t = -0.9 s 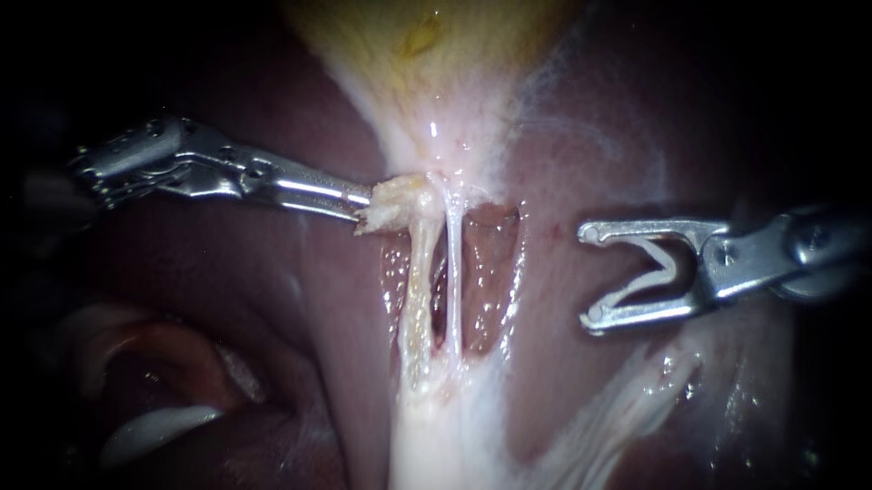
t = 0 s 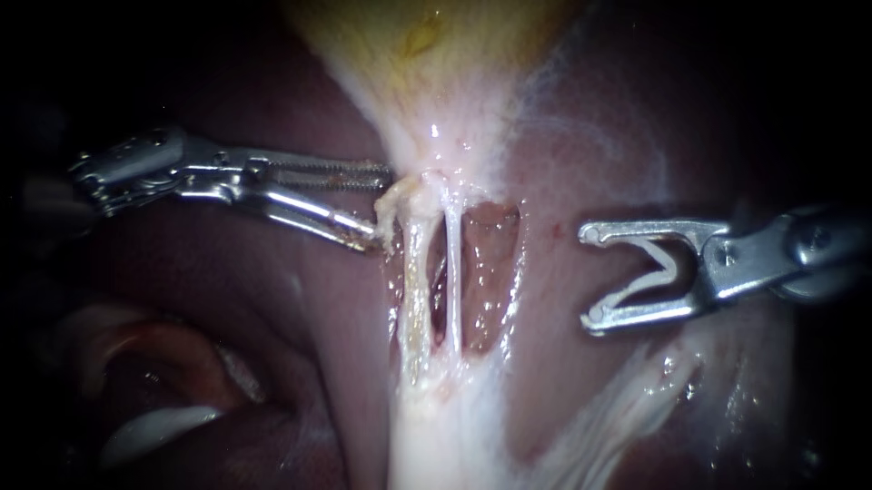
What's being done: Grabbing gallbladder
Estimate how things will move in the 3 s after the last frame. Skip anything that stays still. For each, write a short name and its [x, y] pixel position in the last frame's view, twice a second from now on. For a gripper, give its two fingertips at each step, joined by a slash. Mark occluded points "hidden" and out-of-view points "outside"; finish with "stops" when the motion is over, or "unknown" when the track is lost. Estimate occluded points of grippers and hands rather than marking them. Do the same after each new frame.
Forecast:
left gripper: [390, 176]/[380, 246] [396, 179]/[384, 262] [401, 176]/[392, 263] [409, 176]/[402, 254] [419, 200]/[415, 220] [404, 203]/[402, 215] [357, 185]/[354, 199]

